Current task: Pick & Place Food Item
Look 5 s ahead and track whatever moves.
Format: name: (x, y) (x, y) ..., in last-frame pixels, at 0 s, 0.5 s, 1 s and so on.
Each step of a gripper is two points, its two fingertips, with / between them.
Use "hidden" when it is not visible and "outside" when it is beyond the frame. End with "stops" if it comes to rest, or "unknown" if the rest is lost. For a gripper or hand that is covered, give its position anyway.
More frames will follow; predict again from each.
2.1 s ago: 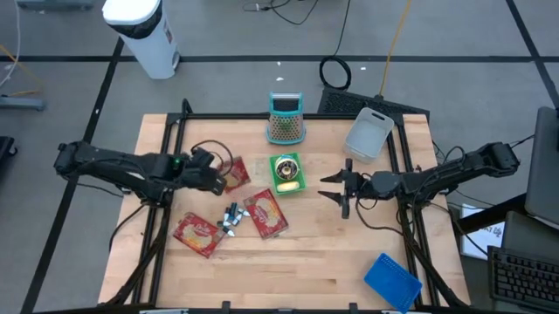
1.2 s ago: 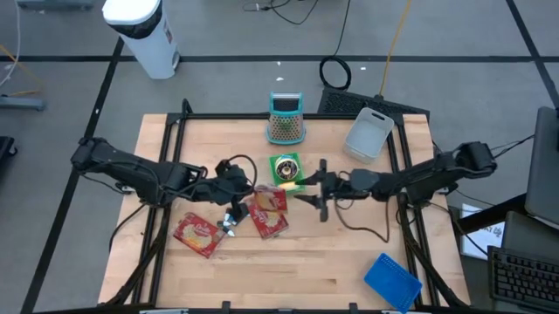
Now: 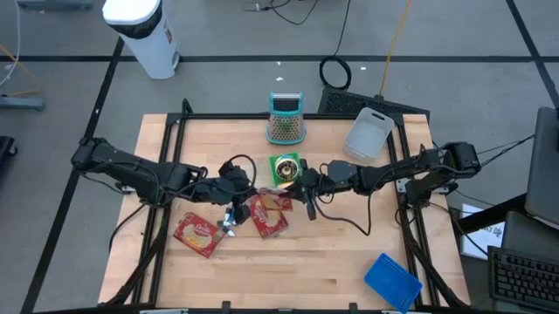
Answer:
red snack packet: (274, 200) (281, 200) (302, 177) (329, 141) (351, 119) (367, 114) (365, 125) (362, 134) stops
robot's left gripper: (258, 189)/(258, 190) (248, 163)/(253, 174) (225, 158)/(230, 170) (215, 159)/(219, 170) (215, 160)/(218, 171) (213, 165)/(216, 177) (205, 162)/(207, 173) stops
robot's right gripper: (279, 195)/(279, 194) (281, 195)/(281, 195) (310, 169)/(310, 169) (337, 136)/(337, 136) (357, 110)/(358, 110) (372, 111)/(372, 111) (368, 125)/(368, 124) (365, 129)/(366, 129) (365, 130)/(369, 127) (364, 117)/(372, 111) (358, 127)/(362, 118)

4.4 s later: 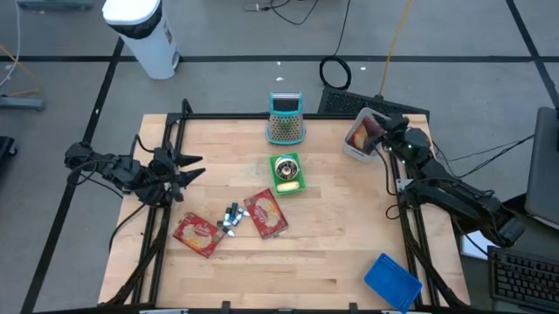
robot's right gripper: (364, 120)/(373, 115) (360, 126)/(363, 116) (353, 130)/(361, 124) (369, 136)/(378, 131) (364, 137)/(374, 132) (369, 128)/(372, 127) (377, 128)/(378, 128) (372, 128)/(372, 127) (367, 137)/(367, 137) (354, 143)/(354, 143) (344, 136)/(344, 136)

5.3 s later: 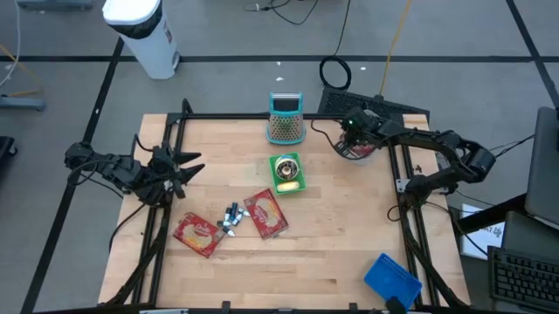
red snack packet: (198, 235) (198, 235) (198, 235) (198, 235) (198, 235) (198, 235) (201, 238) (200, 228) (214, 203) (241, 182) (254, 179)
robot's left gripper: (202, 155)/(206, 165) (202, 155)/(206, 165) (204, 160)/(207, 169) (202, 218)/(205, 224) (183, 226)/(190, 232) (178, 224)/(189, 230) (188, 228)/(192, 231) (182, 221)/(182, 221) (204, 196)/(204, 196) (236, 171)/(236, 171) (253, 170)/(253, 170)
robot's right gripper: (347, 134)/(347, 134) (338, 137)/(338, 137) (319, 153)/(319, 153) (316, 153)/(316, 153) (317, 153)/(317, 153) (317, 154)/(317, 154) (317, 154)/(317, 154) (317, 154)/(317, 154) (316, 152)/(316, 152) (298, 161)/(299, 155) (267, 169)/(268, 156)

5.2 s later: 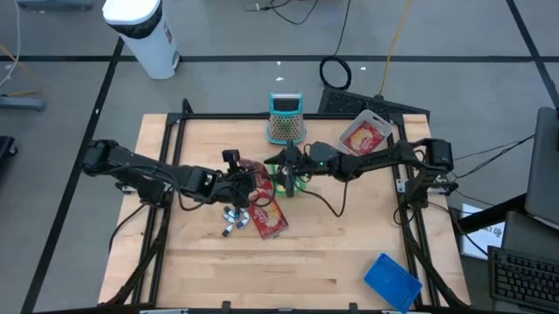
red snack packet: (256, 179) (259, 181) (262, 183) (265, 183) (270, 177) (289, 166) (317, 151) (339, 138) (349, 131) (355, 130) (362, 130)
robot's left gripper: (253, 169)/(253, 169) (255, 171)/(255, 171) (258, 174)/(258, 174) (258, 176)/(259, 179) (230, 162)/(233, 174) (211, 158)/(213, 170) (209, 154)/(213, 165) stops
robot's right gripper: (262, 174)/(263, 161) (261, 173)/(262, 163) (262, 172)/(262, 166) (263, 170)/(263, 169) (265, 169)/(265, 168) (297, 153)/(297, 152) (332, 139)/(332, 139) (348, 130)/(348, 130) (358, 123)/(358, 123) (364, 122)/(364, 121) (370, 124)/(371, 124)

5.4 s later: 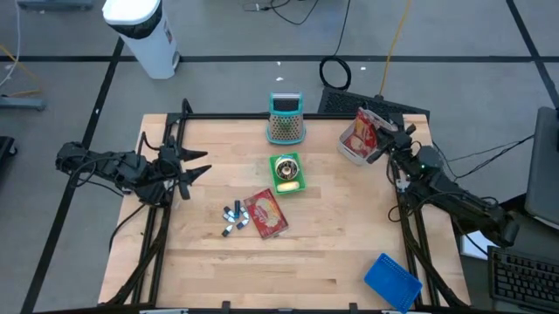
robot's right gripper: (373, 124)/(373, 124) (369, 129)/(370, 129) (363, 135)/(364, 134) (361, 139)/(361, 139) (362, 139)/(366, 136) (364, 136)/(373, 130) (364, 128)/(375, 122) (351, 145)/(356, 136) (349, 150)/(352, 142) (346, 155)/(349, 146) (343, 158)/(346, 149)

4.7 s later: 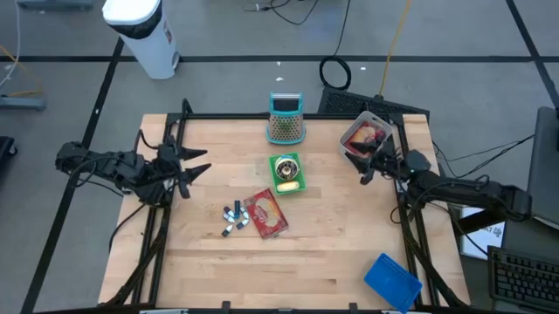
small blue and white tube: (227, 230) (227, 230) (227, 230) hidden hidden hidden (246, 197) (259, 171) (265, 164) stops
robot's left gripper: (209, 152)/(213, 164) (222, 174)/(224, 186) (220, 207)/(222, 218) (221, 231)/(226, 239) (224, 226)/(228, 232) (227, 226)/(228, 229) (239, 197)/(239, 201) (259, 163)/(260, 166) stops
robot's right gripper: (344, 157)/(347, 148) (343, 158)/(346, 149) (343, 158)/(346, 149) (343, 158)/(346, 149) (343, 158)/(346, 149) (343, 158)/(346, 149) (338, 163)/(340, 155) (307, 162)/(310, 155) (275, 165)/(277, 158) (263, 168)/(264, 160) (263, 167)/(264, 162)

